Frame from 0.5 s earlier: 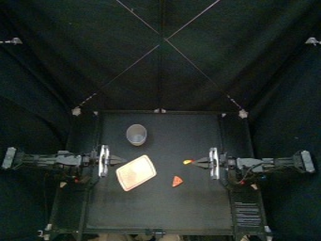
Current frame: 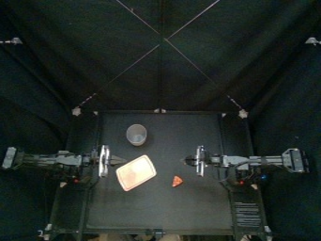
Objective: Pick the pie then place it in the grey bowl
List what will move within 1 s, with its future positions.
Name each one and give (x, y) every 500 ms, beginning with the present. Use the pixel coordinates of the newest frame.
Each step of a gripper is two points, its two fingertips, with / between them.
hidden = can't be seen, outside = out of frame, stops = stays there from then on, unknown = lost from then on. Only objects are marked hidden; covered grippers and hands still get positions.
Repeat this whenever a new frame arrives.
right gripper: (180, 161)/(180, 160) (173, 167)/(174, 155) (170, 178)/(168, 165)

